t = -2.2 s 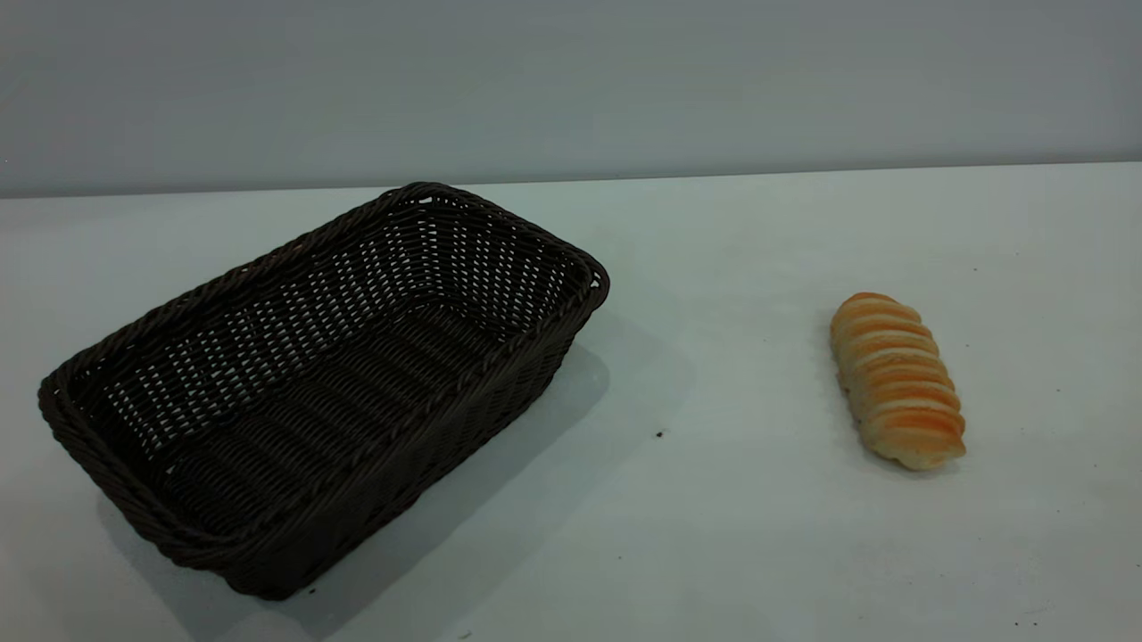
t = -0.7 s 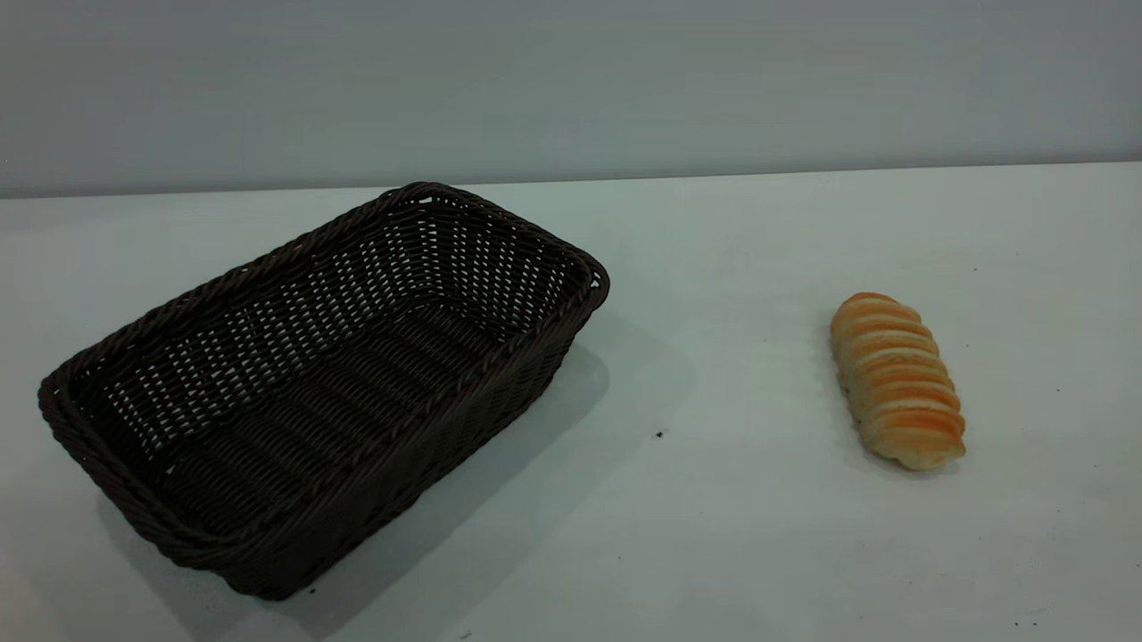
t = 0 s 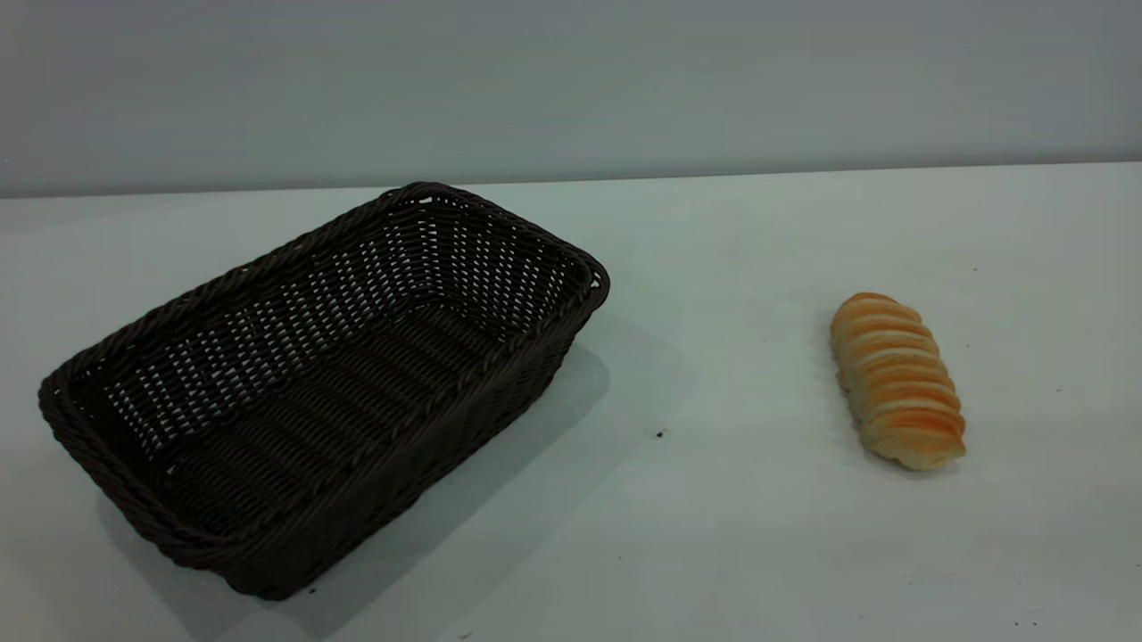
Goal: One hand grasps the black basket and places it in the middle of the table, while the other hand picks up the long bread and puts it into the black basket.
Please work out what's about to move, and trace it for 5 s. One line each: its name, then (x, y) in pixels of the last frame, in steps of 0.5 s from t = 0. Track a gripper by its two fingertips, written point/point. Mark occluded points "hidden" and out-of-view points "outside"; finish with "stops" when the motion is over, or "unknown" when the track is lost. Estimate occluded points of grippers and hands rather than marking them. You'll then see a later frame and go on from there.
black wicker basket: (326, 387) (326, 387) (326, 387) (326, 387) (325, 391) (351, 375) (376, 360) (402, 345) (438, 375) (473, 407) (489, 421)
robot's left gripper: outside outside outside/(61, 340) (18, 464)/(115, 401) (43, 528)/(134, 468) (81, 519)/(102, 504) (96, 340)/(118, 333) (189, 308)/(209, 304) (300, 363)/(318, 360) (301, 390)/(326, 385) (264, 421)/(347, 407)

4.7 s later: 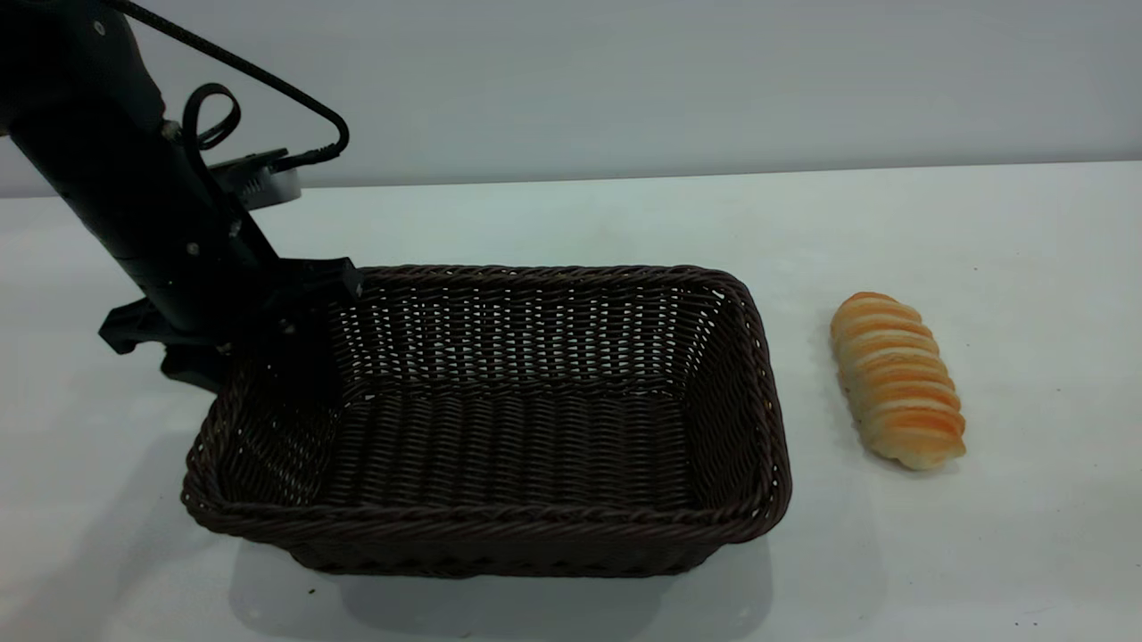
long ridged bread: (897, 380) (897, 380) (897, 380) (897, 380) (897, 380) (897, 380) (897, 380) (896, 383) (790, 344) (658, 295) (526, 246)
robot's left gripper: (279, 405)/(344, 393) (248, 403)/(330, 392) (145, 125)/(239, 110) outside outside stops
robot's right gripper: outside outside outside outside (966, 191)/(1015, 192) (927, 276)/(977, 274) (908, 380)/(955, 377) (896, 426)/(934, 424) (951, 346)/(955, 345) (834, 47)/(838, 47) (583, 283)/(587, 281)

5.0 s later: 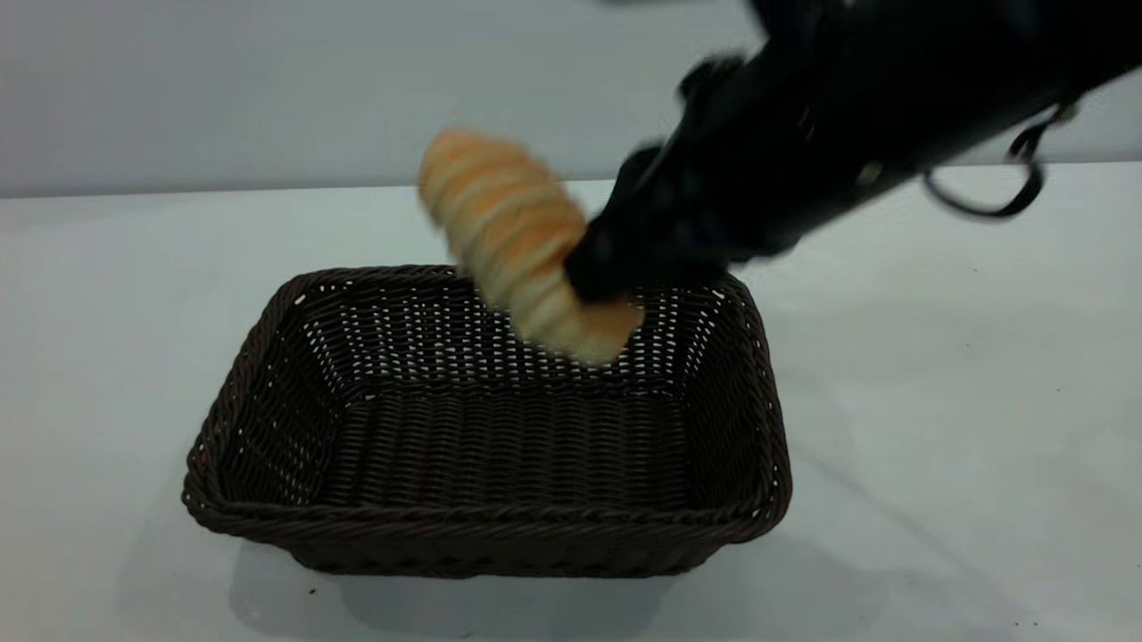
long ridged bread: (526, 246) (515, 313) (590, 403) (616, 426) stops
robot's right gripper: (583, 283)/(587, 281) (568, 368)/(572, 365) (515, 331)/(574, 286) outside outside outside outside outside outside outside outside

